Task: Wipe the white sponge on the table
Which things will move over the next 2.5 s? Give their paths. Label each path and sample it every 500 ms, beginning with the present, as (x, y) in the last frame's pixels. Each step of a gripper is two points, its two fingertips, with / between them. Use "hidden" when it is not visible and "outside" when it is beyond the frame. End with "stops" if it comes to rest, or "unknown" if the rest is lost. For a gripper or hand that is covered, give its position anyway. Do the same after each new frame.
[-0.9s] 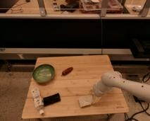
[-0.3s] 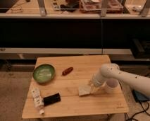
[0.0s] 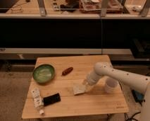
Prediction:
white sponge: (80, 89) (72, 93) (74, 104) (84, 104) (89, 97) (85, 91)
robot's right gripper: (84, 85)/(83, 84) (76, 89)/(75, 87) (77, 98)/(76, 96) (88, 99)/(87, 97) (93, 93)/(92, 91) (90, 86)/(89, 84)

